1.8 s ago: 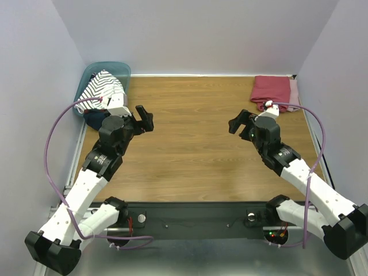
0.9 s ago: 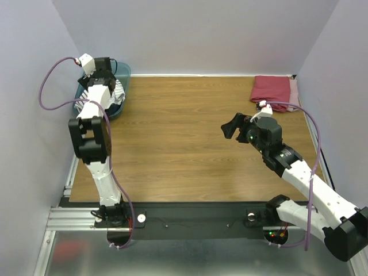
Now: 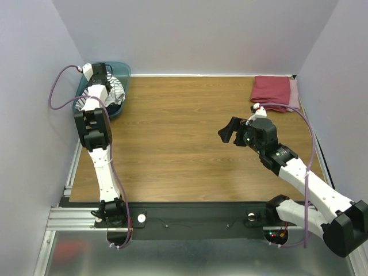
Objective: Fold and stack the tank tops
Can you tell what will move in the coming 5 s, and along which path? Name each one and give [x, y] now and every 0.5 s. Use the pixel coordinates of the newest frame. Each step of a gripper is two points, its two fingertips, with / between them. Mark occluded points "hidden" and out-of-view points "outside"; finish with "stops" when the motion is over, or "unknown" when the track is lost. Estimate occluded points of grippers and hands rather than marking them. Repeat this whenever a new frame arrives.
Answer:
black-and-white striped tank top: [101, 93] [104, 87] [141, 108] [178, 129] [194, 138] [192, 137] [192, 137] [192, 137] [192, 137] [192, 137] [188, 130]
robot's left gripper: [102, 92]/[103, 92] [97, 49]/[97, 48] [144, 30]/[145, 30] [177, 56]/[177, 56] [162, 107]/[173, 102] [179, 135]/[190, 135] [192, 153]/[204, 157] [189, 157]/[197, 160] [191, 159]/[196, 161] [191, 162]/[192, 162] [180, 142]/[181, 142]
robot's right gripper: [219, 131]/[235, 133] [218, 132]/[235, 133] [219, 131]/[235, 132] [223, 126]/[240, 128] [221, 147]/[237, 149] [225, 160]/[235, 163] [229, 161]/[229, 162] [229, 162]/[229, 162] [229, 162]/[229, 162] [229, 162]/[229, 162] [230, 156]/[230, 156]

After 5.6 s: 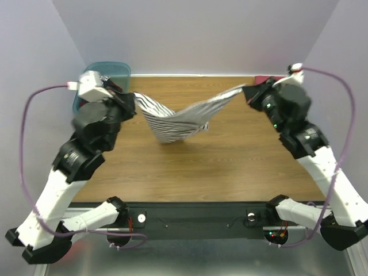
black-and-white striped tank top: [181, 117] [177, 101] [173, 85] [179, 51] [190, 81] [199, 134] stops
robot's left gripper: [133, 93]/[134, 93] [103, 68]/[103, 68] [122, 46]/[122, 46] [139, 0]/outside [142, 80]/[142, 80] [160, 164]/[160, 164] [156, 170]/[162, 166] [150, 125]/[156, 121] [154, 111]/[162, 109] [156, 108]/[158, 107] [156, 110]/[156, 110]
robot's right gripper: [245, 86]/[245, 86] [269, 51]/[269, 51] [247, 37]/[247, 37] [241, 20]/[241, 20] [247, 82]/[247, 82] [244, 163]/[244, 163] [243, 157]/[251, 164] [212, 155]/[221, 158] [176, 159]/[183, 159] [164, 168]/[170, 167] [151, 182]/[156, 179]

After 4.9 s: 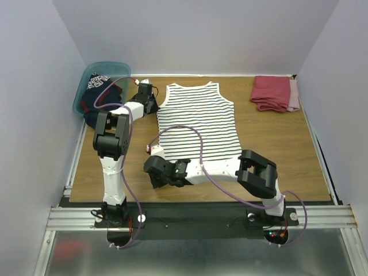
black-and-white striped tank top: [198, 133] [197, 133] [198, 135] [201, 140] [197, 143] [200, 143] stops
robot's left gripper: [156, 109]/[156, 109] [156, 110]/[156, 110] [154, 114]/[154, 114] [150, 124]/[150, 124] [146, 123]/[146, 123] [158, 113]/[158, 113] [173, 115]/[173, 115] [165, 119]/[170, 117] [165, 120]/[170, 117] [168, 120]/[170, 119] [164, 122]/[170, 119]
robot's right gripper: [152, 181]/[158, 179] [152, 179]/[157, 177] [161, 182]/[161, 182] [177, 193]/[177, 193] [169, 196]/[169, 196] [176, 190]/[176, 190] [198, 187]/[198, 187] stops

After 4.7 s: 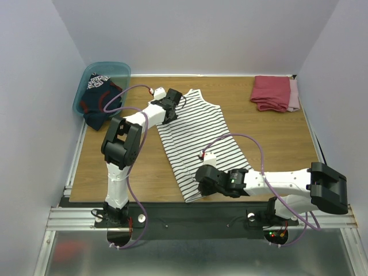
black-and-white striped tank top: [202, 144] [202, 144] [202, 144] [202, 144] [202, 144] [204, 143] [205, 144] [206, 144] [202, 144] [192, 144] [185, 146]
robot's left gripper: [166, 121]/[171, 119] [165, 122]/[169, 119] [165, 123]/[169, 121] [166, 122]/[167, 122] [164, 117]/[165, 116] [170, 111]/[170, 111] [178, 113]/[179, 113] [178, 115]/[185, 112] [170, 119]/[171, 118] [161, 110]/[162, 110] [158, 93]/[166, 90]
robot's right gripper: [199, 188]/[199, 188] [198, 187]/[198, 187] [198, 187]/[198, 187] [198, 187]/[198, 187] [197, 186]/[197, 186] [199, 184]/[199, 184] [208, 185]/[208, 185] [210, 184]/[219, 183] [199, 184]/[204, 183] [164, 187]/[169, 184] [162, 162]/[171, 159]

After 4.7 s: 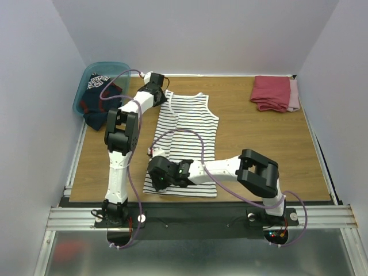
black-and-white striped tank top: [185, 146] [185, 146] [185, 146] [185, 146] [185, 146] [185, 146] [191, 145] [198, 144] [200, 144] [197, 144] [193, 144]
robot's left gripper: [159, 103]/[164, 101] [160, 89]/[167, 87] [200, 154]/[206, 155] [209, 180]/[214, 181] [215, 189]/[224, 192] [214, 192]/[223, 195] [217, 192]/[217, 192] [229, 189]/[229, 189] [220, 188]/[220, 188] [208, 186]/[208, 186] [196, 188]/[196, 188]
robot's right gripper: [154, 184]/[160, 181] [191, 132]/[199, 132] [217, 121]/[222, 123] [215, 120]/[219, 121] [218, 120]/[220, 121] [219, 120]/[219, 120] [222, 119]/[222, 119] [236, 118]/[236, 118] [236, 114]/[236, 114] [225, 109]/[225, 109] [209, 110]/[209, 110]

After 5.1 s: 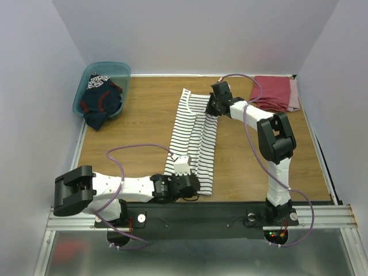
black-and-white striped tank top: [193, 144] [190, 144] [190, 145] [190, 145] [190, 144] [192, 138] [194, 132] stops
robot's left gripper: [194, 188]/[194, 188] [188, 189]/[188, 189] [182, 191]/[186, 190] [176, 173]/[182, 172] [172, 136]/[176, 135] [173, 120]/[177, 119] [169, 105]/[175, 103] [175, 154]/[182, 152] [174, 177]/[181, 174] stops
robot's right gripper: [207, 111]/[207, 111] [201, 110]/[201, 110] [199, 110]/[202, 111] [203, 107]/[209, 109] [208, 124]/[214, 125] [203, 107]/[210, 108] [204, 97]/[216, 100] [223, 141]/[234, 145] [221, 172]/[232, 175] [220, 170]/[229, 174] [218, 170]/[226, 174]

